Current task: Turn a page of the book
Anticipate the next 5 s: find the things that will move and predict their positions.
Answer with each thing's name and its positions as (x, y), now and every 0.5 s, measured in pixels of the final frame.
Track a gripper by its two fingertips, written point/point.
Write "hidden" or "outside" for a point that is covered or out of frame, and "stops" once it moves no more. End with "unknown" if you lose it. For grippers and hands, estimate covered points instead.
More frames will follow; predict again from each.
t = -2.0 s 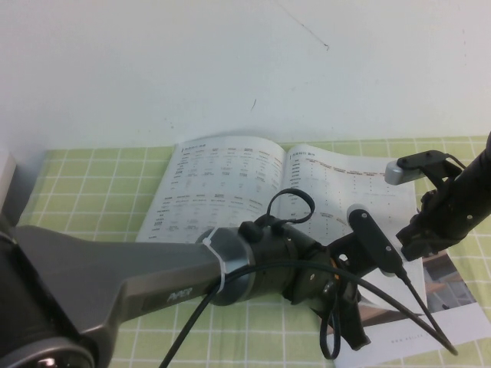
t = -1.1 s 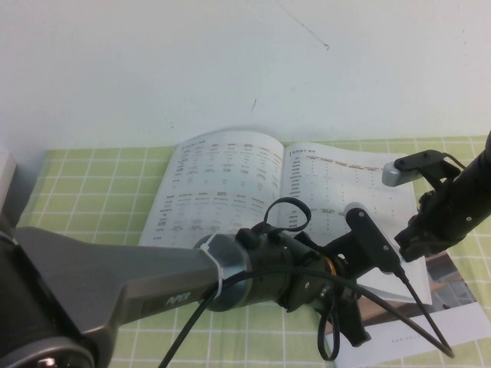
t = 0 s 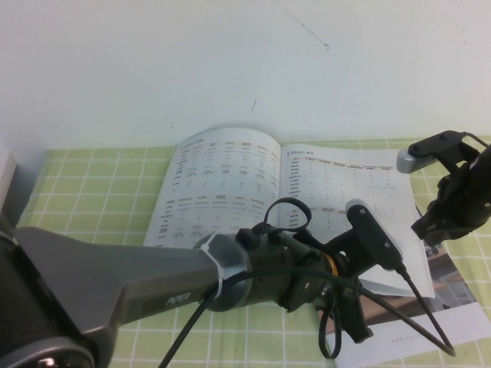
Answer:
open white booklet: (285, 214) (285, 214) (287, 212) (286, 209) (284, 206) (284, 205) (284, 204) (283, 201) (282, 200) (282, 199) (282, 205)
robot's left gripper: (363, 289)/(363, 289) (363, 289)/(363, 289) (367, 278)/(368, 278) (358, 268)/(358, 268) (358, 259)/(358, 259) (357, 258)/(358, 258) (329, 213)/(329, 213) (289, 216)/(289, 216) (268, 157)/(268, 157) (220, 152)/(220, 153) (210, 204)/(210, 204)
robot's right gripper: (429, 238)/(429, 238) (435, 240)/(435, 240) (435, 241)/(435, 241) (440, 242)/(440, 242) (431, 236)/(431, 236) (412, 247)/(412, 247) (411, 248)/(411, 248) (411, 248)/(411, 248) (394, 218)/(394, 218) (357, 187)/(357, 187) (353, 205)/(353, 205)

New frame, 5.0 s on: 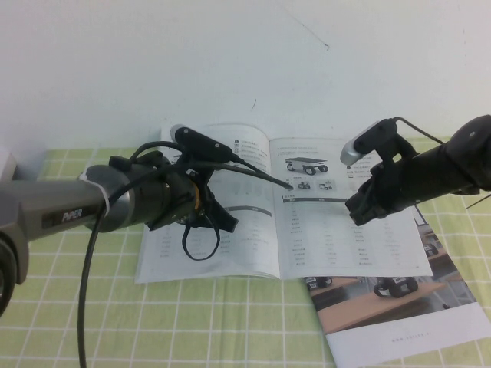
open white booklet: (282, 205) (292, 220) (293, 226) (293, 226) (293, 227) (296, 233) (306, 247) (319, 266) (322, 270) stops
robot's left gripper: (210, 204)/(210, 204) (222, 222)/(222, 222) (202, 279)/(203, 279) (231, 168)/(231, 168) (249, 195)/(249, 195) (237, 228)/(237, 228) (255, 264)/(256, 264) (244, 268)/(244, 268) (247, 255)/(247, 255) (195, 175)/(196, 175) (85, 263)/(85, 263)
robot's right gripper: (353, 205)/(353, 205) (374, 237)/(374, 237) (400, 278)/(400, 278) (393, 182)/(393, 182) (389, 200)/(389, 200) (383, 216)/(383, 216) (378, 236)/(378, 236) (396, 268)/(396, 268) (412, 268)/(412, 268) (439, 139)/(439, 139) (448, 185)/(448, 185)

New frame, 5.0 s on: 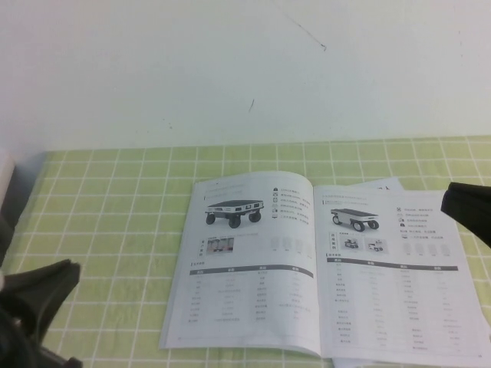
robot's left gripper: (85, 263)/(85, 263) (2, 329)/(3, 329) outside outside outside outside outside outside (23, 355)/(23, 355) outside outside
robot's right gripper: (448, 185)/(448, 185) (448, 186)/(448, 186) (449, 185)/(449, 185) outside outside outside outside stops

